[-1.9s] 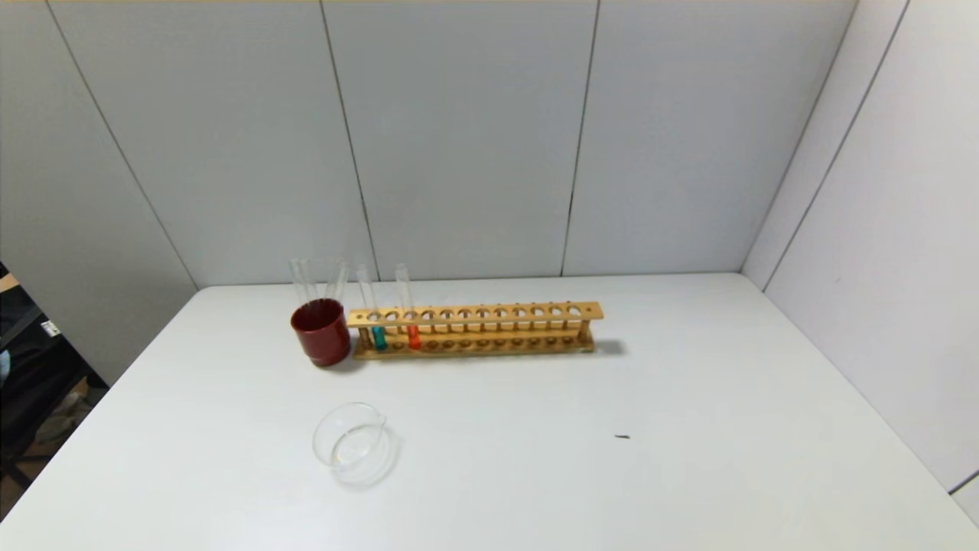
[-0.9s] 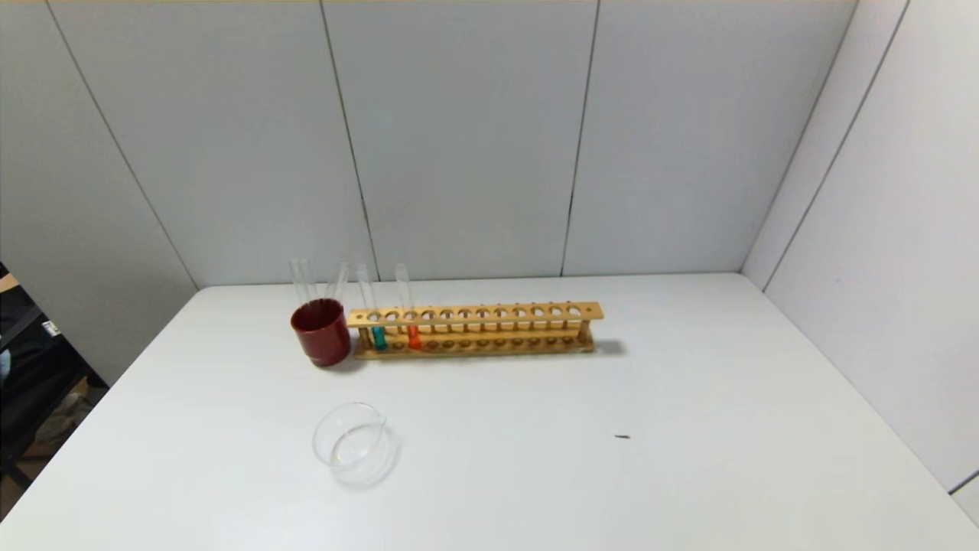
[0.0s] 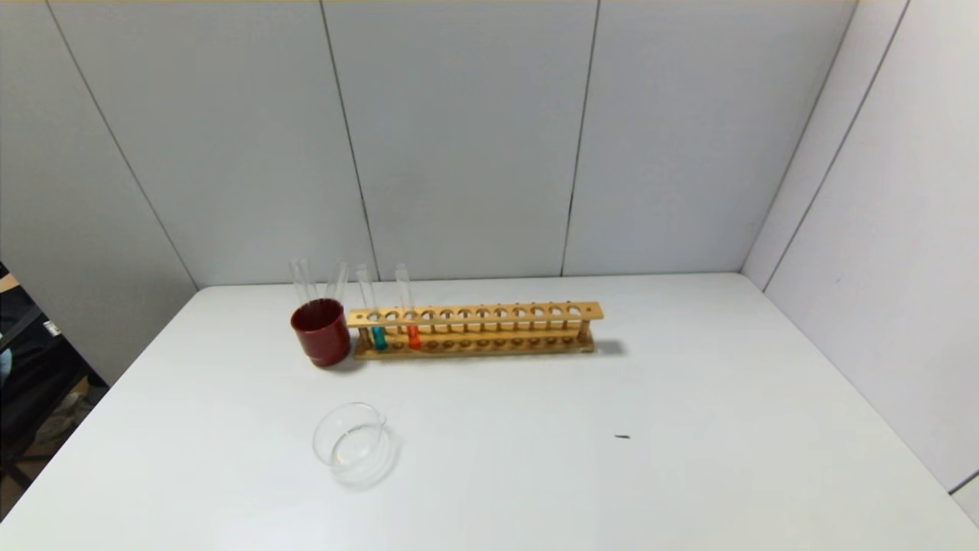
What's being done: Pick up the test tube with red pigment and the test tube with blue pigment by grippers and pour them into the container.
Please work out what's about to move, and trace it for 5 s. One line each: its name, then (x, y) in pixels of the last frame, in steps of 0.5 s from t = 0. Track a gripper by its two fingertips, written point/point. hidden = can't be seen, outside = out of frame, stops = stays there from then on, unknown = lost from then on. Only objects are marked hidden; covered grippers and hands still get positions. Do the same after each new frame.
robot's left gripper: outside (137, 210)/(222, 226) (250, 259)/(318, 272) (301, 288)/(362, 298) (318, 292)/(377, 300) (333, 292)/(389, 299) (341, 288)/(396, 292) (345, 290)/(400, 293) (347, 289)/(398, 292) (367, 294)/(381, 295) (370, 295)/(378, 295)

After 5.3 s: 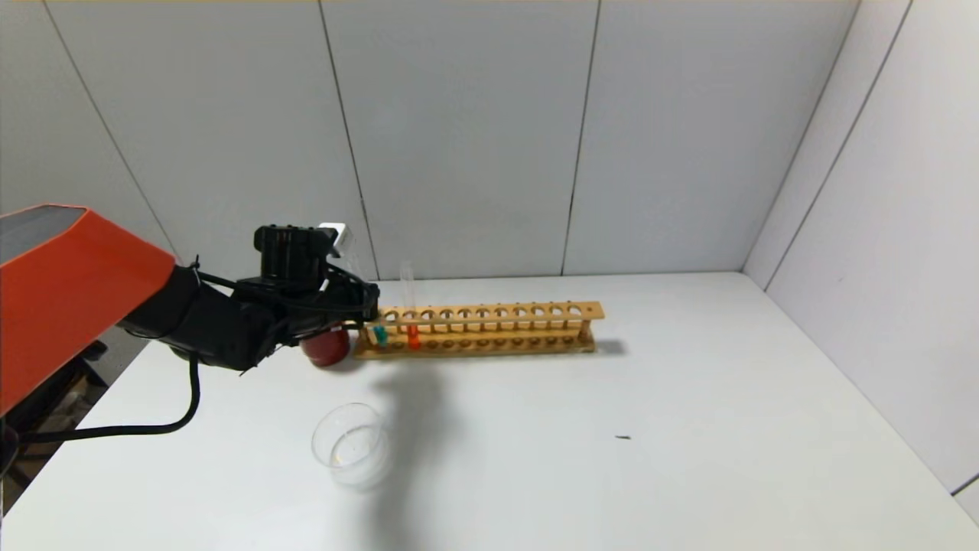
test tube with blue pigment: (366, 298) (346, 246) (292, 245) hidden hidden hidden (254, 355) (265, 367) (286, 371) (304, 367) (311, 365)
robot's left gripper: (368, 285)/(377, 286) (349, 236)/(358, 238) (304, 209)/(315, 213) (228, 266)/(239, 275) (242, 291)/(247, 303) (249, 339)/(250, 352) (262, 341)/(261, 353) (266, 349)/(263, 361) (284, 352)/(280, 363) (300, 343)/(295, 353) (308, 344)/(302, 353)

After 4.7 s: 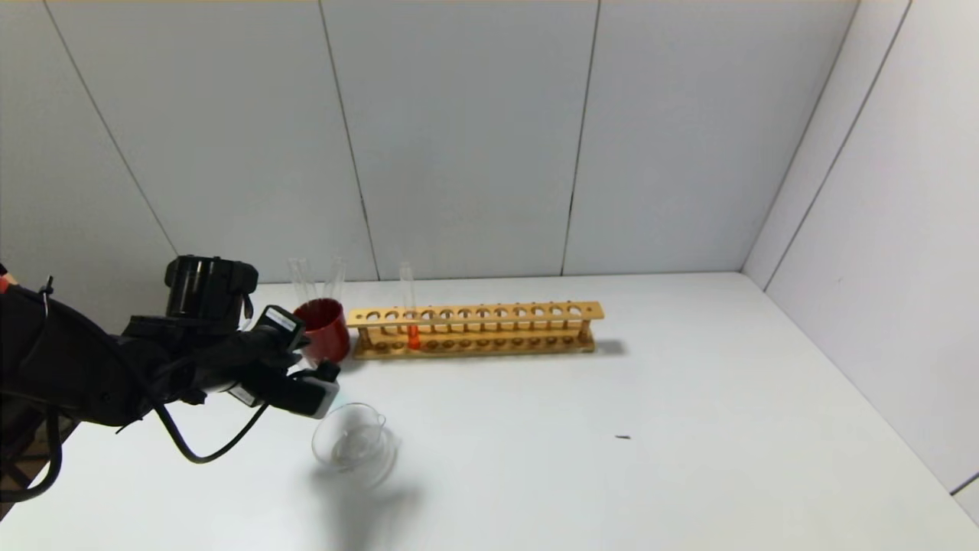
test tube with blue pigment: (309, 364) (312, 366) (315, 364) (318, 363) (321, 361) (321, 355) (321, 349) (321, 342) (314, 326) (285, 255) (264, 241)
robot's left gripper: (305, 340)/(300, 350) (309, 346)/(303, 355) (314, 336)/(307, 343) (317, 338)/(310, 345) (328, 340)/(321, 347) (334, 338)/(326, 345) (334, 331)/(326, 337) (332, 331)/(324, 337) (329, 321)/(321, 327) (273, 234)/(275, 246) (253, 222)/(266, 228)

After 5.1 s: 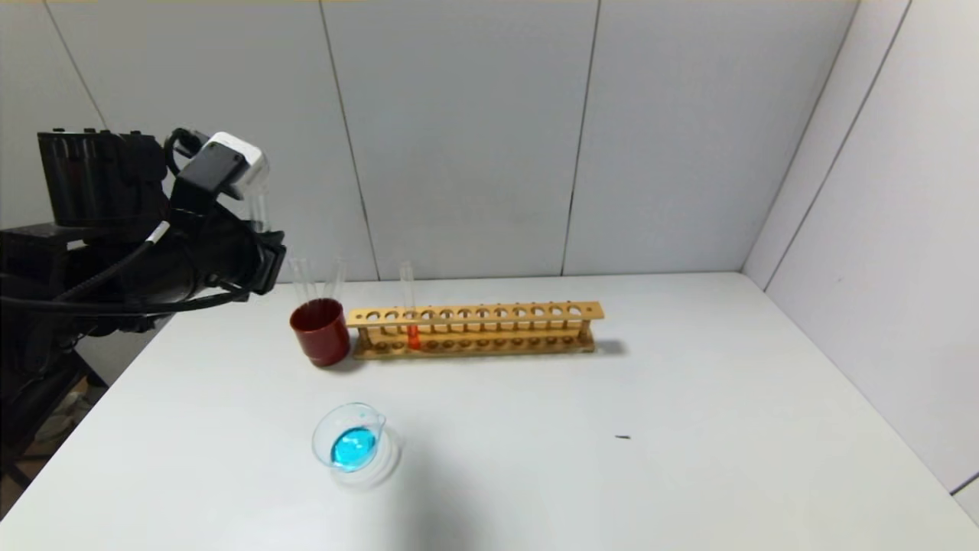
test tube with blue pigment: (262, 240) (281, 260) (300, 280) (309, 290) (311, 294) (310, 298) (308, 303) (306, 307) (306, 308) (306, 308) hidden
robot's left gripper: (263, 221)/(275, 227) (285, 241)/(296, 243) (308, 264)/(317, 265) (310, 284)/(320, 286) (306, 279)/(326, 282) (287, 263)/(343, 273) (282, 255)/(343, 266) (274, 234)/(338, 245) (293, 205)/(361, 213) (352, 244)/(420, 253) (378, 274)/(440, 284)

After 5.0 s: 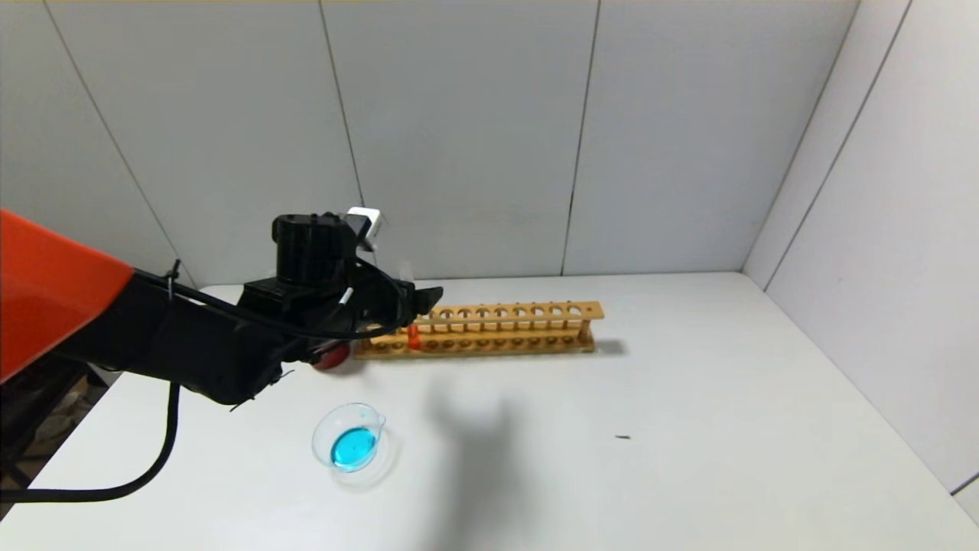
test tube with red pigment: (410, 306) (410, 306) (410, 306) (411, 306) (408, 291) (403, 268) (387, 247) (336, 265) (300, 318) hidden (283, 381)
robot's left gripper: (378, 274)/(440, 284) (391, 284)/(449, 293) (389, 284)/(446, 292) (398, 287)/(440, 293) (414, 288)/(423, 290) (410, 265)/(419, 267) (391, 211)/(402, 213) (345, 254)/(355, 261) (292, 323)/(297, 335) (284, 352)/(283, 365) (293, 355)/(290, 367)

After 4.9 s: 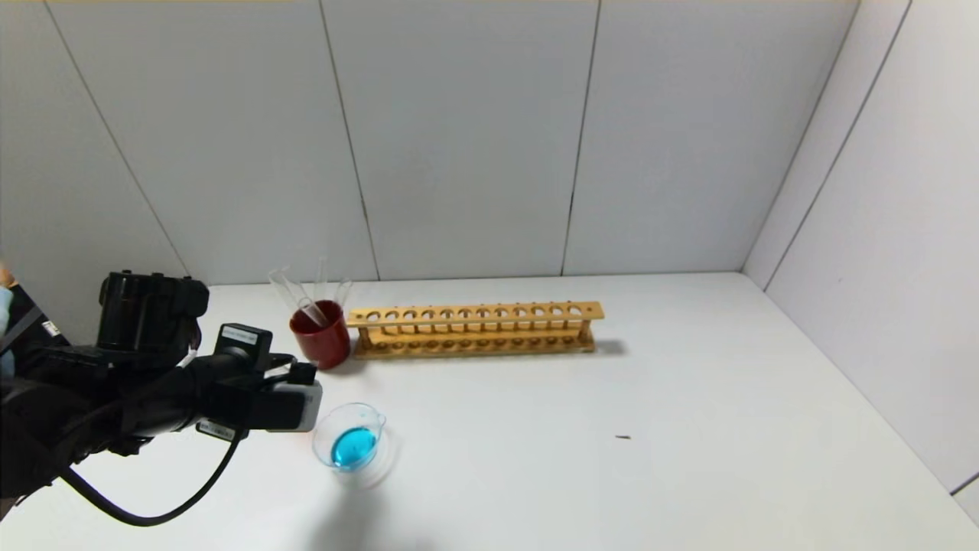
test tube with red pigment: (280, 383) (290, 377) (301, 374) (304, 371) (304, 368) (305, 362) (307, 359) (310, 356) (311, 354) stops
robot's left gripper: (288, 358)/(286, 370) (288, 355)/(285, 366) (300, 351)/(296, 362) (305, 356)/(300, 365) (315, 357)/(309, 366) (316, 353)/(310, 363) (319, 350)/(313, 359) (324, 352)/(318, 360) (325, 352)/(318, 359) (328, 352)/(321, 359) (333, 350)/(326, 357)

